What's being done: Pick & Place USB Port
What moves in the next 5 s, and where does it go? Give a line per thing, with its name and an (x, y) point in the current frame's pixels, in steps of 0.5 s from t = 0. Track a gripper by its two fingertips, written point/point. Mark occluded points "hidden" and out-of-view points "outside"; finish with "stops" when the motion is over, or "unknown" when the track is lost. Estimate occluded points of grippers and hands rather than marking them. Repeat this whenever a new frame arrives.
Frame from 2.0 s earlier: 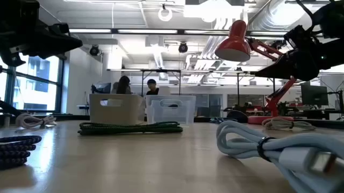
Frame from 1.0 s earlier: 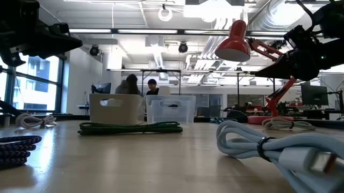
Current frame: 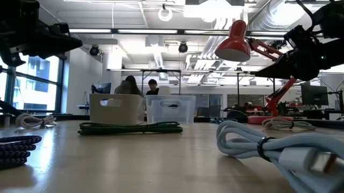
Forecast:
robot's right gripper: (255, 75)/(255, 75) (255, 75)/(255, 75) (255, 75)/(255, 75) (256, 76)/(256, 76) (255, 67)/(255, 68) (253, 33)/(253, 33) outside (268, 16)/(268, 16) (277, 62)/(276, 62) (276, 77)/(274, 77) (284, 101)/(279, 99)

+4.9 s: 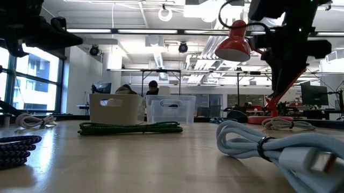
beige coiled USB cable: (288, 124) (288, 124) (288, 124) (276, 124) (243, 106) (213, 68) (203, 43) (198, 23) (193, 10) (185, 8) (178, 6)
robot's left gripper: (81, 43)/(81, 43) (82, 50)/(80, 51) (85, 53)/(80, 55) (85, 53)/(80, 55) (88, 39)/(84, 39) (95, 8)/(90, 6) (120, 1)/outside outside outside outside outside
robot's right gripper: (280, 93)/(276, 92) (282, 108)/(278, 106) (284, 122)/(280, 119) (269, 129)/(267, 127) (235, 106)/(235, 106) (203, 55)/(203, 55) (203, 46)/(203, 46) (195, 7)/(194, 7) outside outside outside

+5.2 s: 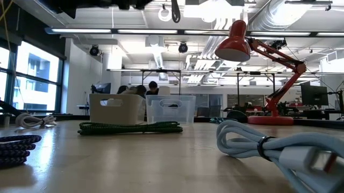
beige coiled USB cable: (175, 5) (174, 4) (172, 4) (166, 10) (161, 17) (126, 39) (122, 77) hidden hidden hidden hidden
robot's left gripper: outside outside (176, 7)/(173, 5) (181, 14)/(180, 14) (167, 25)/(167, 25) (122, 50)/(122, 51) (117, 86)/(117, 86) (122, 102)/(122, 103) (118, 100)/(118, 102) (124, 74)/(124, 75) (107, 54)/(107, 55)
robot's right gripper: outside outside outside outside outside outside outside outside (189, 1)/outside outside (237, 10)/(241, 10)

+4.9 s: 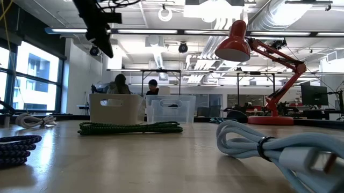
robot's left gripper: (111, 57)/(111, 58) (100, 51)/(99, 53) (98, 52)/(97, 54) (97, 52)/(97, 54) (95, 56)/(94, 58) (93, 58)/(91, 60) stops
robot's right gripper: outside (238, 54)/(243, 54) (238, 80)/(243, 79) (230, 95)/(234, 93) (221, 104)/(226, 102) (219, 102)/(226, 103) (217, 104)/(226, 104) (221, 108)/(230, 107) (218, 116)/(228, 115) (220, 120)/(229, 118) (226, 122)/(226, 122)

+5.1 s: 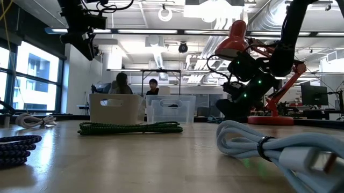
teal and black USB cable: (222, 120) (217, 100) (211, 72) (201, 57) (184, 67) (177, 80) (175, 87) (171, 88) (171, 99) (171, 110) (171, 118)
robot's left gripper: (92, 59)/(91, 60) (92, 59)/(91, 60) (94, 71)/(92, 73) (96, 71)/(95, 73) (95, 72)/(94, 74) (93, 73)/(91, 75) (92, 73)/(90, 75) (92, 73)/(90, 75) (89, 79)/(87, 81) (89, 56)/(87, 57) (94, 20)/(90, 18)
robot's right gripper: (225, 122)/(226, 122) (218, 100)/(219, 100) (218, 71)/(218, 71) (206, 53)/(206, 53) (186, 67)/(186, 67) (183, 76)/(184, 76) (179, 85)/(179, 85) (175, 82)/(176, 82) (171, 79)/(175, 80) (162, 26)/(164, 29) (194, 21)/(195, 21)

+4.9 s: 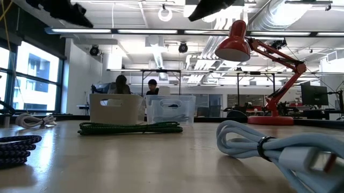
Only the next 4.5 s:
robot's left gripper: (93, 28)/(90, 26) (106, 22)/(101, 20) (110, 19)/(104, 16) (127, 4)/(123, 3) (134, 20)/(131, 19) (133, 27)/(132, 27) (133, 23)/(132, 24) (132, 31)/(129, 33) (121, 48)/(106, 51) (115, 65)/(94, 59)
robot's right gripper: (190, 20)/(191, 20) (202, 20)/(202, 20) (211, 10)/(212, 12) (221, 7)/(221, 9) (221, 17)/(221, 18) stops

